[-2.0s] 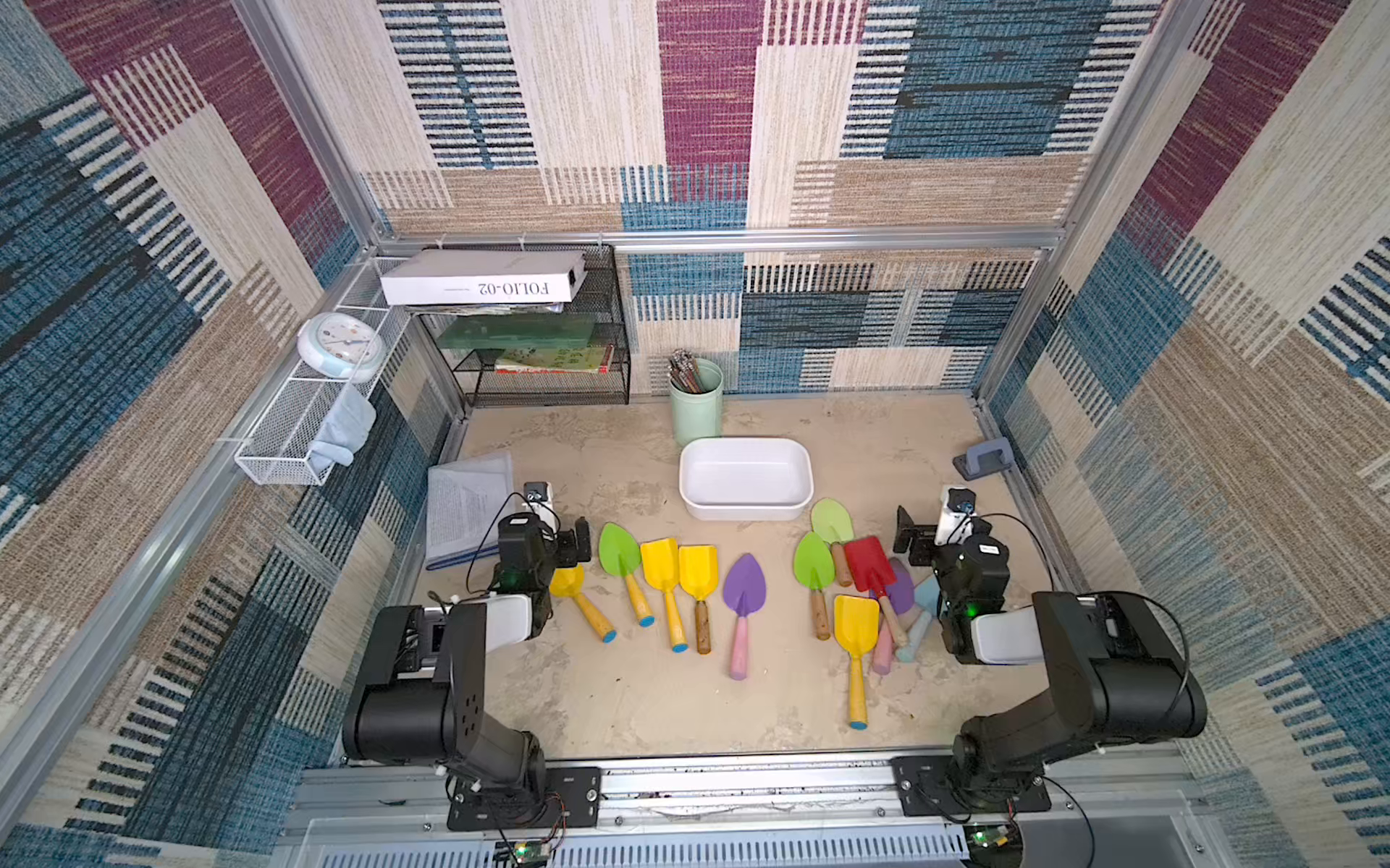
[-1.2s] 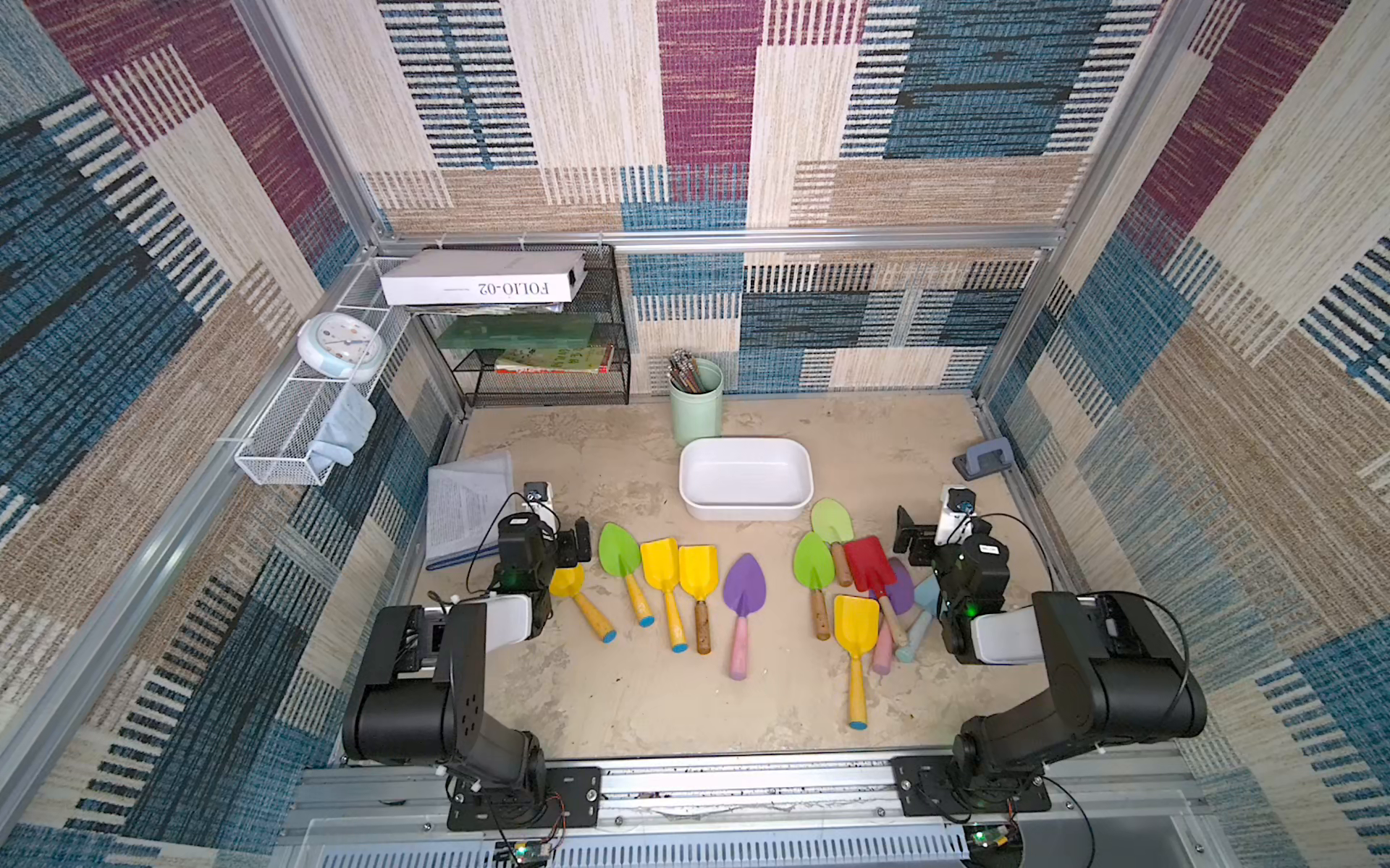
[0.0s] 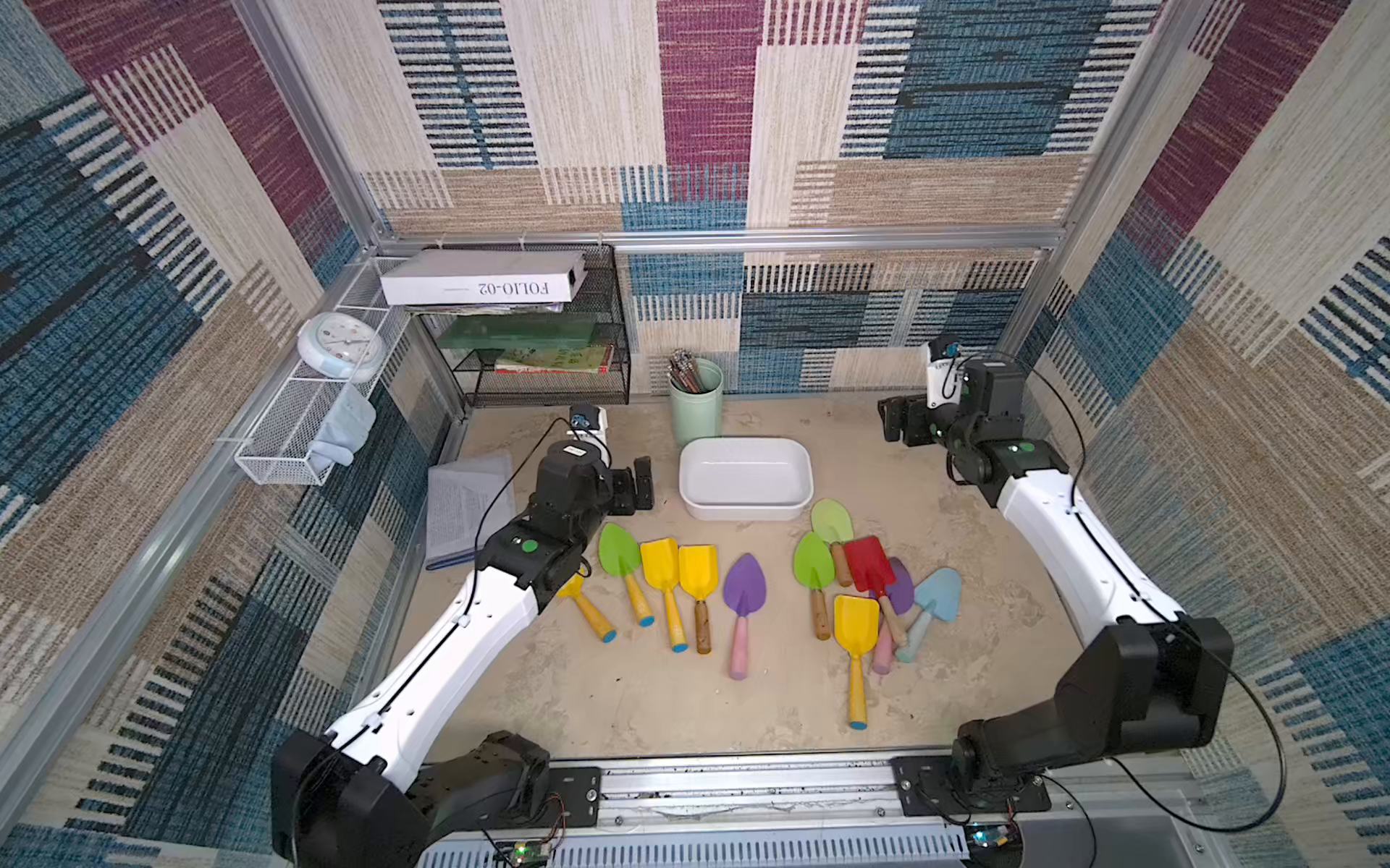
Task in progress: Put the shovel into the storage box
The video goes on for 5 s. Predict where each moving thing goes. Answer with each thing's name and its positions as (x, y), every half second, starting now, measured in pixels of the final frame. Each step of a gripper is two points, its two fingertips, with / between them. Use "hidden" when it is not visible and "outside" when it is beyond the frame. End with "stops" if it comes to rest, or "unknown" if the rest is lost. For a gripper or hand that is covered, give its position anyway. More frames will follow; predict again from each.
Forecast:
white storage box: (745, 477) (745, 477) (745, 477) (745, 477) (745, 477) (751, 475) (784, 486) (772, 473) (757, 471) (751, 478) (755, 487)
robot's left gripper: (585, 462)/(646, 461) (630, 511)/(688, 500) (696, 521)/(736, 504) (727, 522)/(762, 501) (736, 512)/(767, 489) (735, 506)/(752, 492) (740, 500)/(742, 499) (722, 480)/(725, 478) (704, 474)/(706, 473) (708, 483)/(710, 483) (707, 491)/(715, 489)
robot's right gripper: (881, 404)/(933, 398) (843, 409)/(883, 397) (793, 427)/(818, 404) (779, 443)/(794, 416) (770, 451)/(783, 424) (769, 449)/(780, 424) (769, 456)/(779, 435) (770, 461)/(787, 444) (776, 474)/(778, 472) (780, 492)/(782, 491) (782, 498)/(784, 498)

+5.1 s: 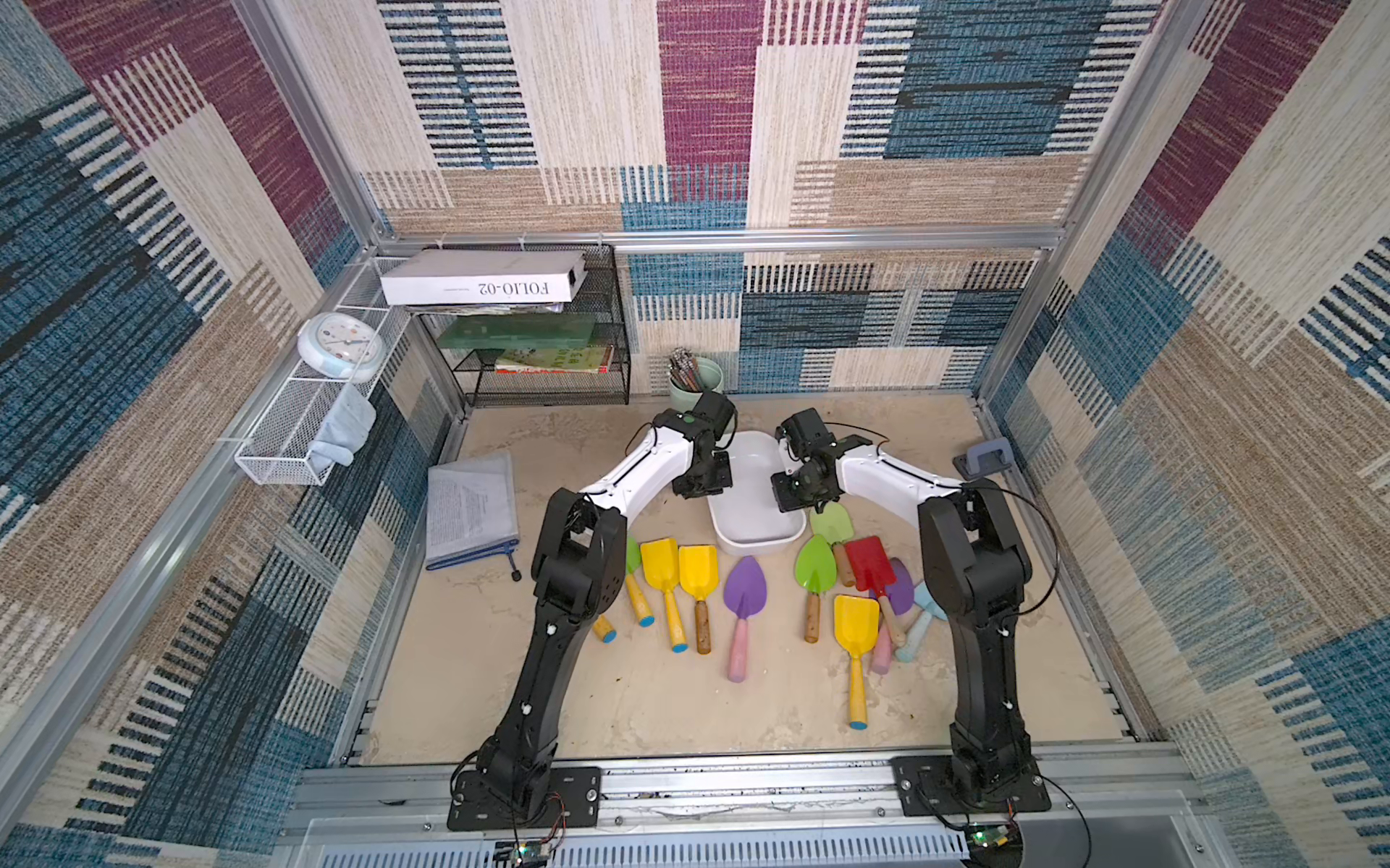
red shovel with wooden handle: (875, 582) (875, 582) (875, 582) (875, 582) (875, 582) (875, 582) (875, 582) (875, 582) (875, 582) (867, 567) (841, 525)
robot's left gripper: (707, 492)/(716, 490) (712, 486)/(725, 484) (706, 484)/(738, 481) (705, 476)/(744, 473) (696, 466)/(745, 463) (685, 439)/(738, 436) (672, 504)/(728, 504) (682, 549)/(738, 551) (682, 552)/(738, 555) (684, 550)/(740, 553) (721, 537)/(772, 541)
robot's right gripper: (784, 500)/(785, 500) (788, 506)/(790, 505) (787, 502)/(788, 501) (780, 506)/(797, 504) (771, 489)/(805, 485) (799, 474)/(840, 469) (861, 557)/(893, 555) (873, 602)/(899, 602) (883, 619)/(900, 619) (887, 611)/(895, 611) (862, 547)/(871, 546)

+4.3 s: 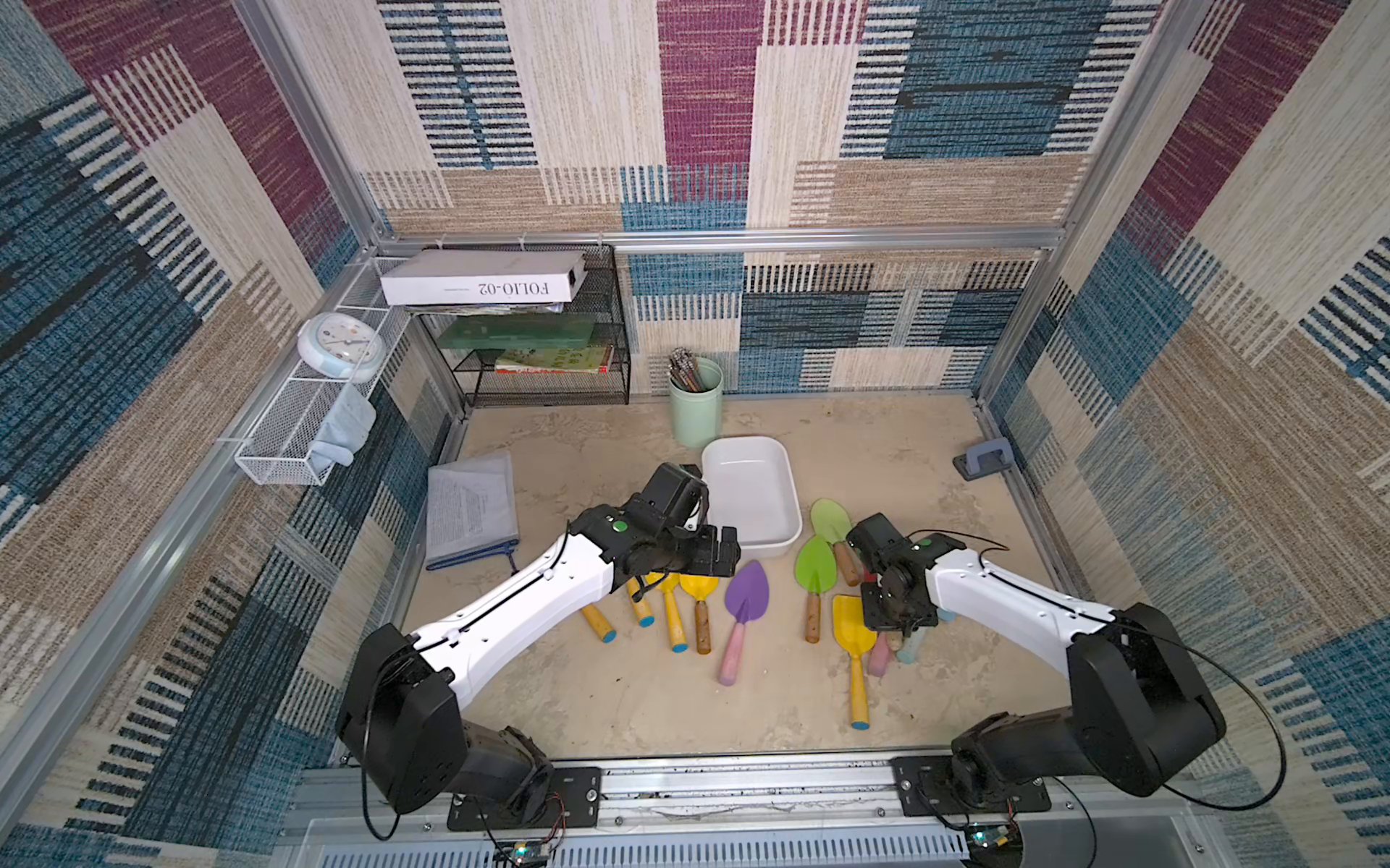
red shovel with wooden handle: (875, 582) (850, 539) (825, 497) (808, 481) (800, 480) (790, 475) (778, 468) (767, 460) (765, 472) (766, 482) (764, 490)
robot's left gripper: (682, 552)/(738, 555) (701, 546)/(755, 549) (753, 504)/(799, 510) (774, 482)/(800, 484) (772, 473)/(787, 473) (778, 464)/(779, 464) (758, 451)/(759, 451) (751, 441)/(751, 441) (749, 452)/(750, 452) (753, 463)/(754, 463) (747, 476)/(755, 476)
robot's right gripper: (890, 619)/(893, 619) (875, 570)/(884, 570) (833, 530)/(841, 528) (816, 531)/(824, 528) (810, 530)/(817, 528) (806, 530)/(814, 527) (800, 523)/(835, 512) (810, 535)/(844, 526) (812, 550)/(845, 543) stops

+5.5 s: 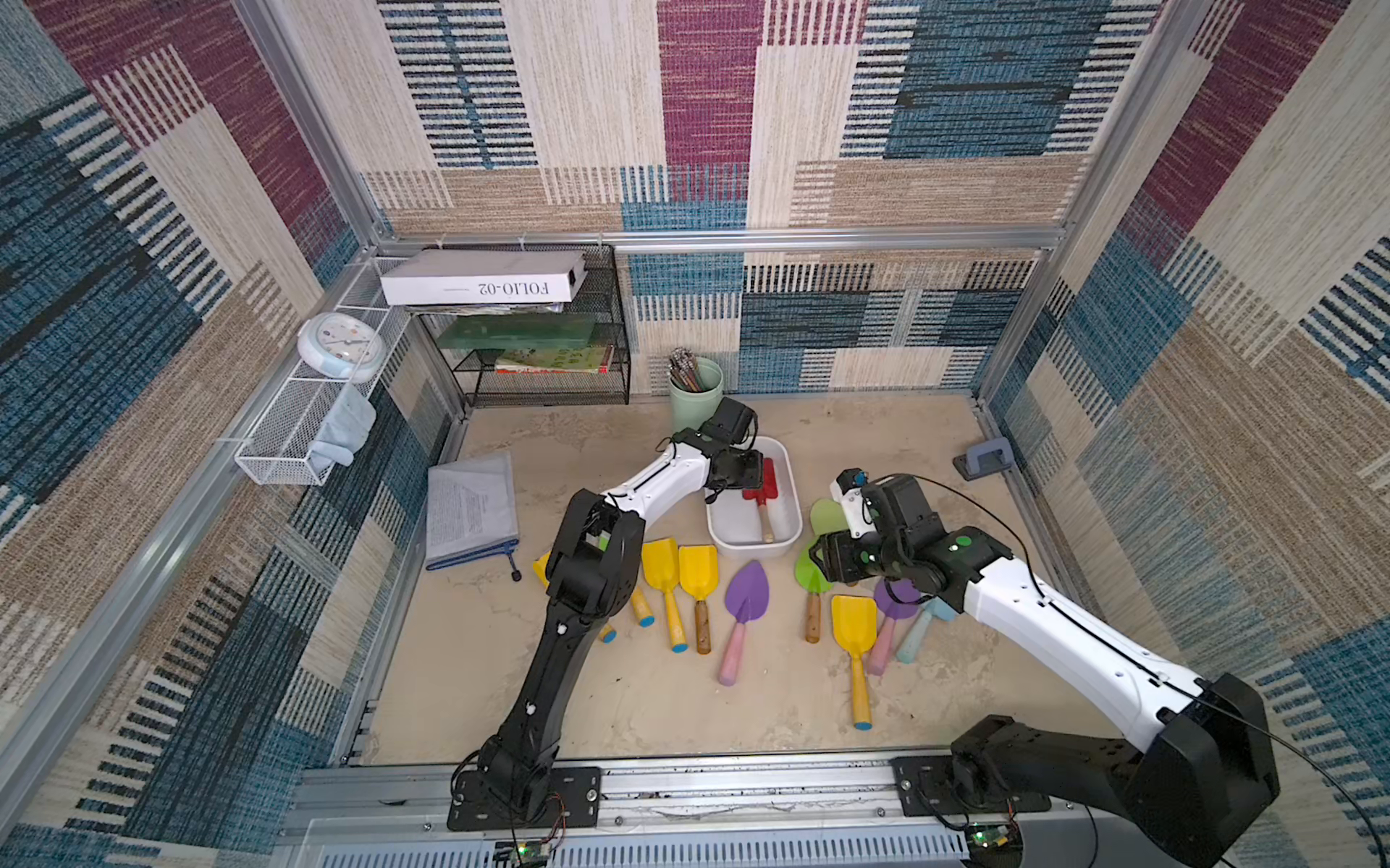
pale green shovel with wooden handle: (834, 536) (834, 536) (836, 536) (839, 523) (838, 501) (832, 487) (822, 483) (812, 479) (793, 474) (768, 469) (765, 483)
robot's left gripper: (735, 477)/(762, 476) (735, 453)/(768, 453) (737, 469)/(770, 469) (746, 474)/(780, 474) (770, 489)/(802, 487) (790, 485)/(817, 480) (807, 476)/(811, 475) (809, 476)/(810, 476) (760, 445)/(761, 445) (756, 453)/(757, 453) (758, 471)/(759, 471)
robot's right gripper: (811, 554)/(844, 547) (841, 565)/(872, 562) (839, 573)/(862, 570) (846, 568)/(858, 567) (852, 534)/(865, 532) (836, 534)/(847, 532) (826, 533)/(838, 530) (813, 532)/(845, 526) (832, 540)/(867, 534) stops

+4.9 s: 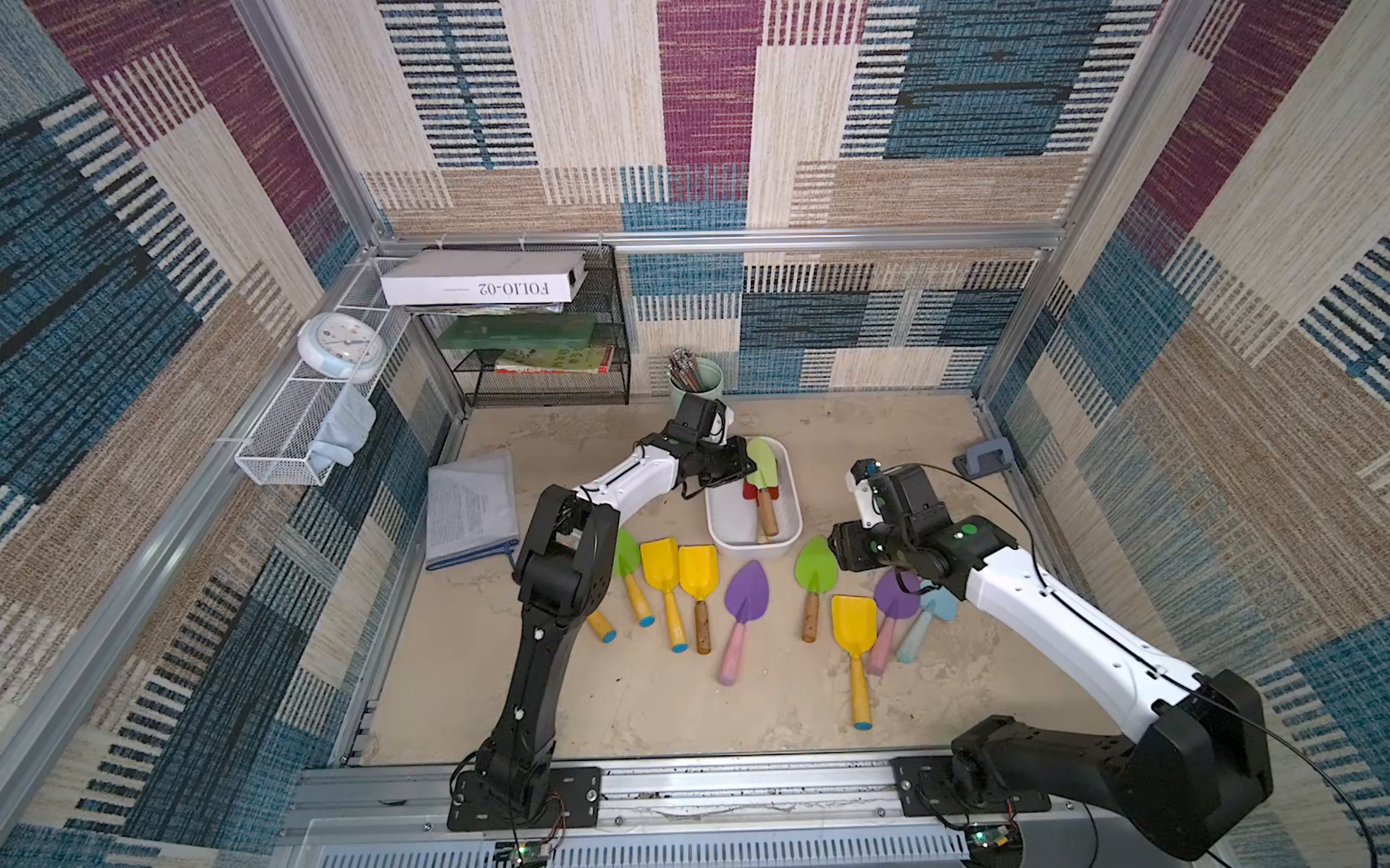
bright green shovel with wooden handle: (814, 582) (814, 582) (814, 582) (814, 582) (814, 582) (814, 582) (814, 582) (813, 579) (812, 562) (810, 530) (801, 514)
robot's left gripper: (756, 468)/(756, 468) (762, 475)/(762, 475) (755, 482)/(764, 479) (746, 480)/(770, 473) (744, 459)/(774, 454) (742, 477)/(774, 475) (738, 482)/(770, 482) (738, 483)/(771, 483) (745, 489)/(777, 488) (761, 500)/(789, 496) (776, 499)/(792, 496)
robot's right gripper: (830, 542)/(864, 536) (830, 544)/(863, 538) (827, 543)/(860, 538) (826, 546)/(858, 540) (824, 574)/(854, 570) (806, 610)/(837, 611) (796, 619)/(826, 621) (802, 618)/(814, 619) (822, 614)/(834, 615) (813, 567)/(825, 565) (805, 554)/(817, 552)

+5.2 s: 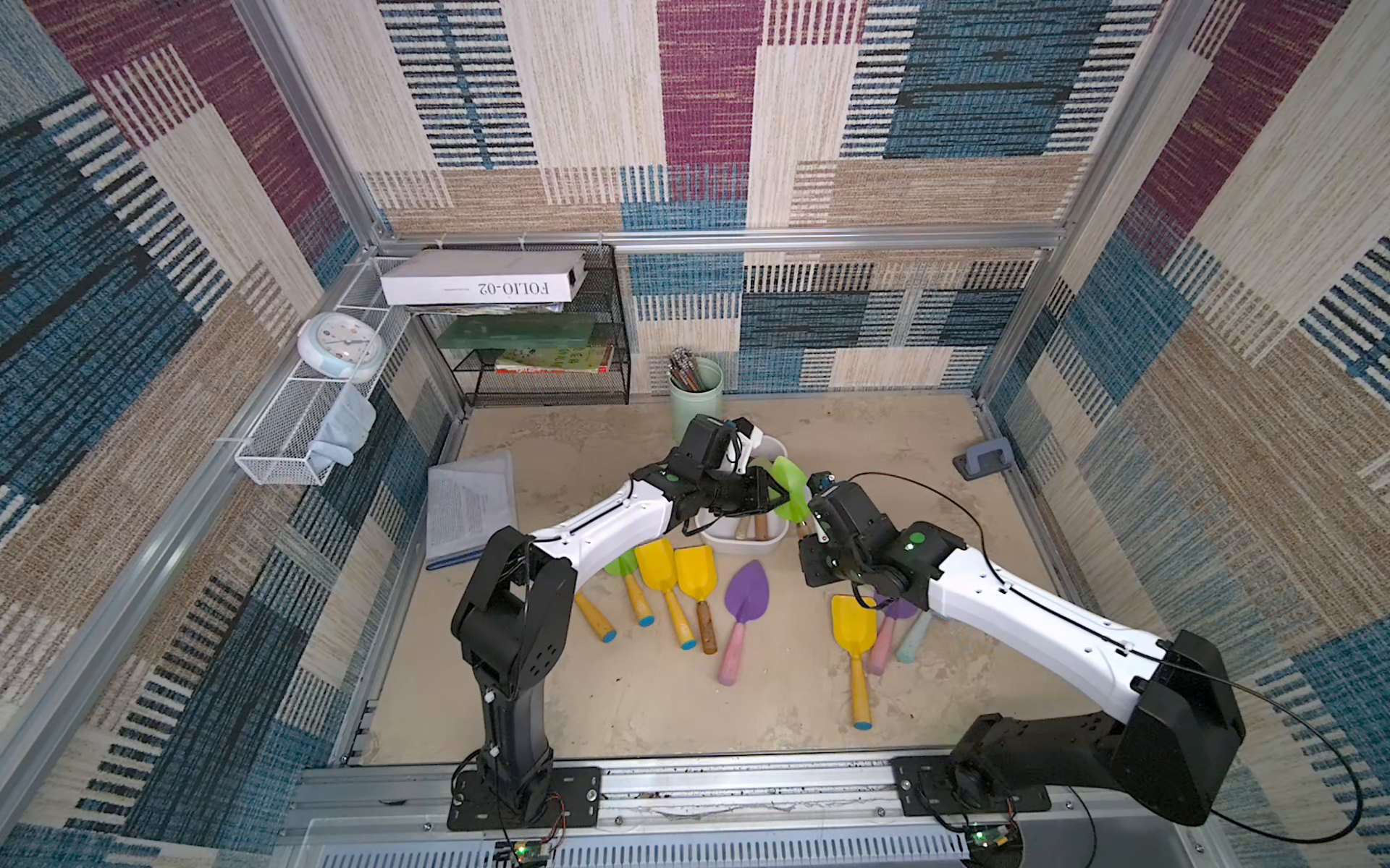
bright green shovel with wooden handle: (797, 508) (796, 502) (770, 465) (755, 455) (758, 475) (762, 486) stops
robot's left gripper: (777, 500)/(788, 498) (782, 493)/(783, 493) (761, 449)/(762, 449) (742, 435)/(743, 435) (751, 458)/(751, 458) (757, 473)/(757, 473) (746, 477)/(761, 476) (743, 467)/(763, 465) (749, 467)/(773, 467) (764, 499)/(787, 501) (765, 509)/(788, 511)
robot's right gripper: (804, 553)/(816, 551) (795, 551)/(820, 546) (799, 543)/(836, 536) (812, 550)/(849, 543) (812, 555)/(847, 549) (809, 558)/(844, 551) (807, 559)/(842, 552) (810, 559)/(845, 555) (858, 612)/(894, 617) (902, 628)/(931, 644) (901, 633)/(931, 651)

